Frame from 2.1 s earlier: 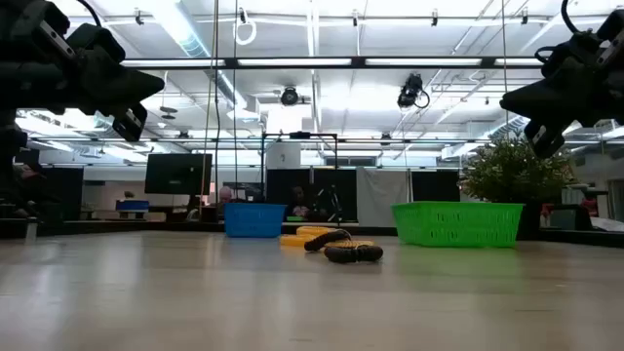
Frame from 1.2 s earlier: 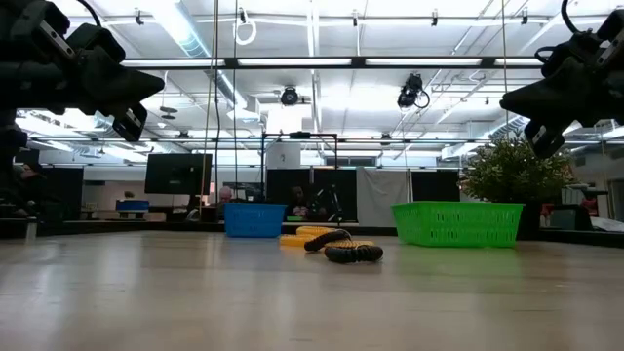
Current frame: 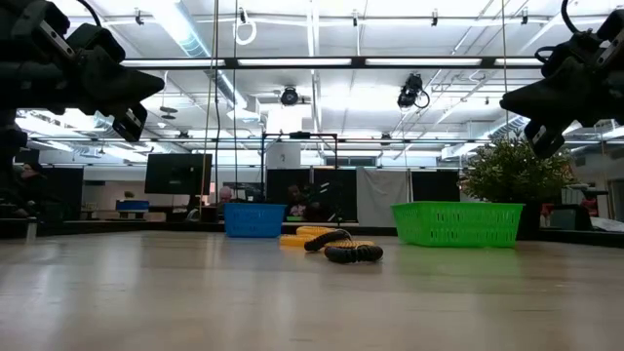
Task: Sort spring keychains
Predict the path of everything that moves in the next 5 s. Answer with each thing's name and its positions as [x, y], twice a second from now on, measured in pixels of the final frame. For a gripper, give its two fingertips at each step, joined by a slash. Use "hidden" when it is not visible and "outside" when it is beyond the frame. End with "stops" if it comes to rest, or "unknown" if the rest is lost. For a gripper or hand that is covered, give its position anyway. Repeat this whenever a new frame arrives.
robot's left gripper: [163, 87]/[163, 87] outside outside outside outside outside outside [234, 3]/[233, 2] [221, 12]/[221, 12] [215, 4]/[215, 3] [203, 7]/[203, 7]
robot's right gripper: [502, 102]/[500, 106] [502, 102]/[500, 106] [494, 77]/[492, 82] outside outside outside outside [336, 57]/[338, 61] [337, 135]/[341, 138] [330, 170]/[340, 178] [336, 204]/[334, 208]

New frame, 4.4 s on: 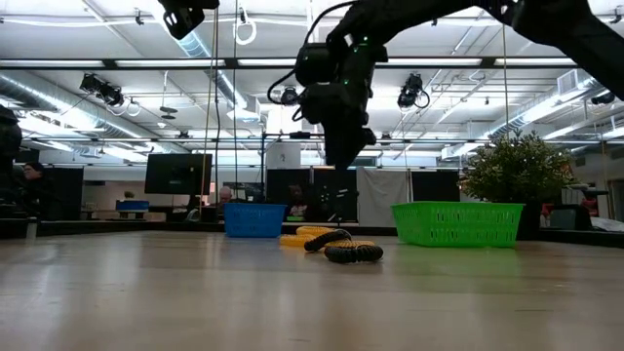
black spring keychain: hidden hidden hidden hidden hidden [344, 176] [385, 150] [425, 123] [451, 118] [454, 146] [459, 191]
robot's left gripper: [216, 6]/[216, 5] [205, 4]/[205, 3] [204, 9]/[203, 8] [204, 9]/[203, 8] [204, 9]/[203, 9] [203, 10]/[203, 9] [203, 10]/[203, 10] [204, 11]/[204, 10] [207, 14]/[207, 13] [215, 11]/[215, 10] [215, 11]/[215, 11]
robot's right gripper: [331, 163]/[341, 171] [335, 193]/[334, 199] [338, 228]/[335, 228] [347, 240]/[343, 239] [344, 240]/[343, 240] [347, 170]/[347, 170] [361, 77]/[361, 77] [392, 91]/[392, 91] [489, 111]/[488, 111] [452, 137]/[453, 137] [458, 198]/[459, 198]

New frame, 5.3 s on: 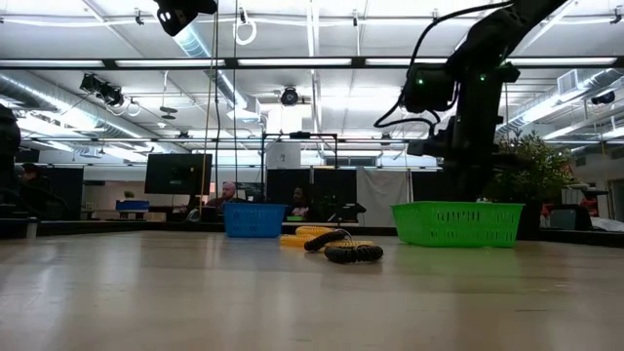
robot's left gripper: [215, 11]/[215, 11] [215, 11]/[215, 11] [215, 12]/[215, 11] [214, 12]/[214, 11] [215, 12]/[214, 11] [217, 15]/[217, 14] [217, 14]/[217, 14] [207, 21]/[207, 21] [201, 26]/[201, 25] stops
robot's right gripper: [460, 212]/[460, 212] [462, 229]/[464, 229] [450, 217]/[474, 219] [426, 114]/[449, 124] [464, 17]/[465, 39] outside outside outside/[585, 68] outside outside outside

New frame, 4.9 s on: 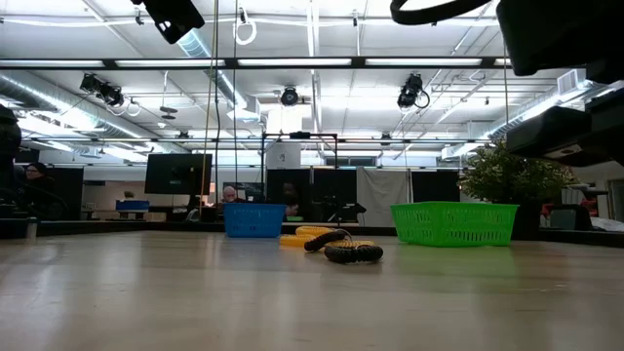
black spring keychain: hidden hidden [492, 14] [438, 62] [402, 107] [407, 128] [415, 147] [423, 167] [433, 196] hidden hidden
robot's right gripper: outside outside outside [417, 80]/[417, 81] [405, 109]/[406, 109] [412, 119]/[412, 119] [407, 133]/[408, 133] [434, 157]/[435, 157] [443, 195]/[443, 195] [438, 220]/[439, 220] [436, 222]/[447, 224]

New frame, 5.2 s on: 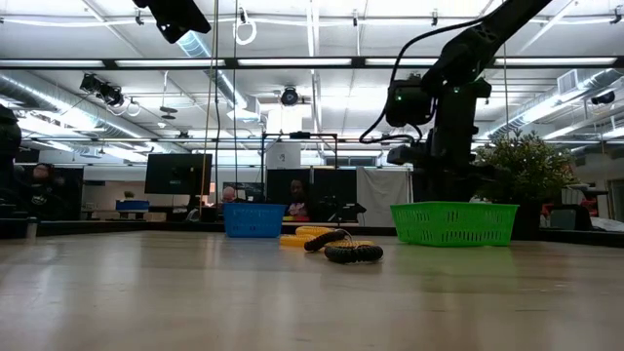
robot's left gripper: [208, 31]/[208, 30] [208, 31]/[208, 30] [223, 17]/[223, 16] [225, 18]/[225, 18] [225, 18]/[225, 18] [223, 23]/[223, 23] [210, 34]/[210, 34] stops
robot's right gripper: [431, 218]/[451, 222] [438, 127]/[457, 140] [520, 59]/[521, 60] [544, 35]/[544, 37] [534, 32]/[534, 32] [427, 38]/[427, 39] [409, 87]/[384, 100] [394, 167]/[355, 167] [386, 225]/[350, 220] [392, 258]/[361, 251] [369, 251]/[365, 250]

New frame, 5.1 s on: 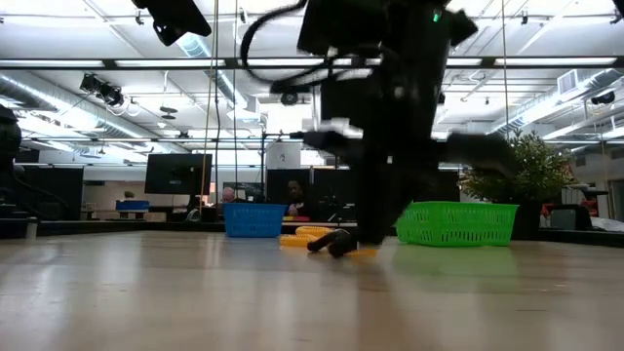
black spring keychain: [354, 242] [393, 47] [393, 16] [410, 56] [427, 97] [439, 147] [440, 206] hidden hidden hidden hidden
robot's right gripper: [373, 237]/[369, 235] [409, 44]/[407, 45] [407, 11]/[405, 11] [417, 50]/[417, 51] [420, 88]/[421, 89] [437, 145]/[438, 145] [433, 198]/[434, 198] [433, 218]/[435, 218] [424, 212]/[441, 215] [452, 127]/[473, 138] [488, 108]/[498, 117]

